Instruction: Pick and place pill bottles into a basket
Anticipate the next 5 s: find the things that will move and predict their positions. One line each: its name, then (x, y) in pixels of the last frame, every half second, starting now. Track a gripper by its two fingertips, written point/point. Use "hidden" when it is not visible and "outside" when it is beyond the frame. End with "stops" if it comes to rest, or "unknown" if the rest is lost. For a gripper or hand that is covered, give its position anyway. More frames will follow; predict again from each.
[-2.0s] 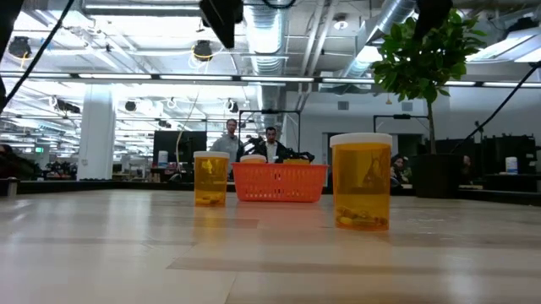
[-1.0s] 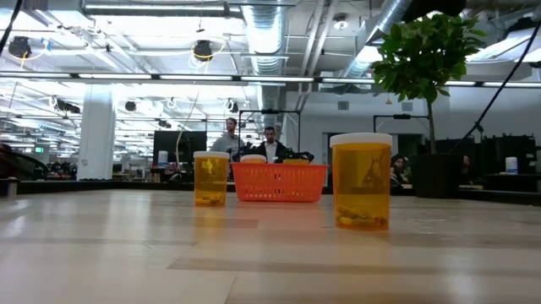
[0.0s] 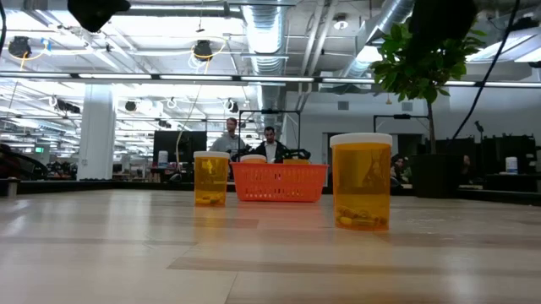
robot's left gripper: (130, 8)/outside (119, 25)/outside (117, 23)/outside (114, 28)/outside stops
robot's right gripper: (414, 34)/(411, 60) (370, 47)/(370, 78) (372, 72)/(367, 104) (356, 95)/(347, 119) (378, 117)/(363, 137) (379, 115)/(352, 133) (390, 117)/(348, 130) (391, 111)/(349, 131) (361, 104)/(322, 121) (343, 121)/(318, 133) (358, 129)/(329, 137)

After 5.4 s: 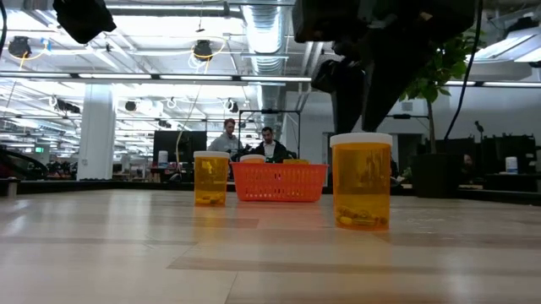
robot's right gripper: (366, 131)/(340, 140) (362, 137)/(339, 140) (354, 132)/(329, 135) (365, 128)/(329, 131) (411, 118)/(344, 120) (408, 142)/(334, 137) (414, 140)/(332, 137) (412, 147)/(328, 142) (403, 178)/(321, 169) (403, 173)/(324, 168) (395, 171)/(320, 166)

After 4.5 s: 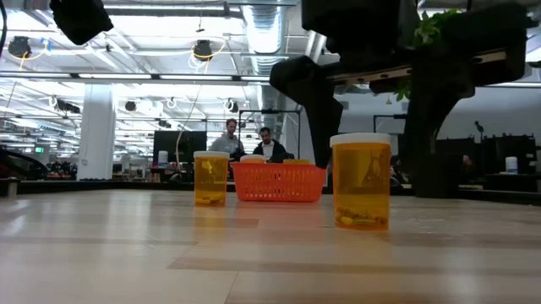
large amber pill bottle with white cap: (361, 181) (361, 181) (361, 181) (360, 181) (349, 179) (329, 176) (309, 173) (285, 187) (262, 201) stops
robot's left gripper: (111, 28)/outside (111, 28)/outside (111, 28)/outside (111, 28)/outside (109, 28)/outside (109, 28)/outside (109, 28)/outside (109, 28)/outside (103, 26)/outside (102, 26)/outside (97, 24)/outside
robot's right gripper: (403, 173)/(324, 168) (395, 171)/(320, 166) (393, 171)/(322, 166) (388, 171)/(324, 167) (378, 170)/(331, 168) (379, 169)/(333, 167) (341, 115)/(300, 120) (311, 107)/(296, 112) (277, 80)/(268, 90) (307, 70)/(265, 91) (316, 129)/(260, 135)

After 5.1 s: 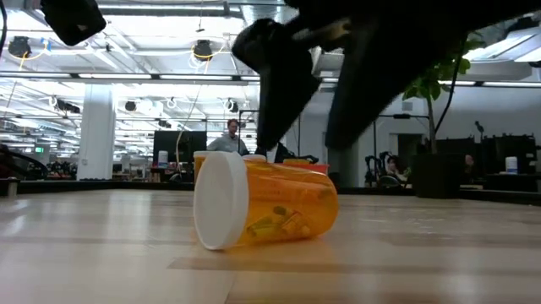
large amber pill bottle with white cap: (264, 201) (263, 201) (258, 199) (242, 180) (221, 149) (201, 109) (197, 95) (221, 70) (251, 59) (281, 49) (284, 59)
robot's left gripper: (98, 24)/outside (96, 26)/outside (96, 26)/outside (96, 26)/outside (96, 26)/outside (101, 28)/outside (125, 29)/outside (135, 25)/outside (141, 25)/outside (141, 24)/outside (143, 20)/outside
robot's right gripper: (324, 141)/(261, 143) (317, 199)/(252, 187) (297, 210)/(240, 195) (280, 204)/(246, 197) (244, 175)/(226, 175) (204, 103)/(205, 115) (190, 90)/(202, 104) (212, 66)/(224, 74) (221, 60)/(239, 64) (276, 37)/(295, 37) (282, 63)/(303, 64)

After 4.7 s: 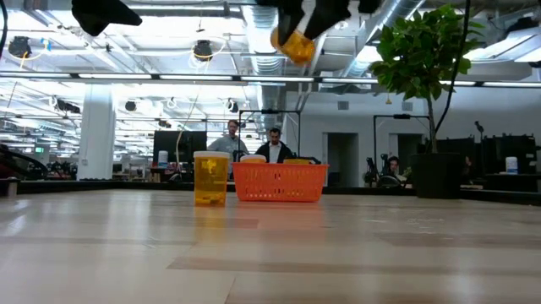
large amber pill bottle with white cap: (292, 45) (278, 69) (264, 94) (253, 88) (256, 104) (267, 112) (273, 114) (267, 122) (263, 146) (261, 167) (263, 175)
robot's left gripper: (142, 23)/outside (145, 16)/outside (145, 16)/outside (152, 19)/outside (195, 45)/(199, 28) (214, 47)/(219, 29) (217, 44)/(222, 27) stops
robot's right gripper: (282, 42)/(302, 42) (282, 82)/(303, 84) (253, 91)/(272, 97) (244, 82)/(256, 93) (252, 100)/(258, 110) (265, 108)/(266, 118) (275, 108)/(275, 122) (263, 112)/(266, 122) (260, 115)/(265, 123) (259, 114)/(266, 123) (253, 105)/(260, 115)

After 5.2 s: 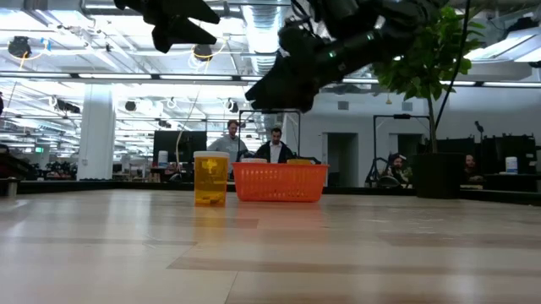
robot's left gripper: (217, 42)/(221, 23) (211, 46)/(207, 21) (214, 102)/(212, 78) (215, 115)/(212, 96) (205, 132)/(205, 119) (205, 146)/(206, 135) (207, 148)/(206, 139) (204, 160)/(199, 153) (209, 158)/(200, 150) (211, 158)/(200, 151) (215, 166)/(204, 163)
robot's right gripper: (246, 98)/(252, 107) (289, 84)/(290, 92) (354, 12)/(353, 29) outside/(398, 8) outside/(422, 15) outside outside stops

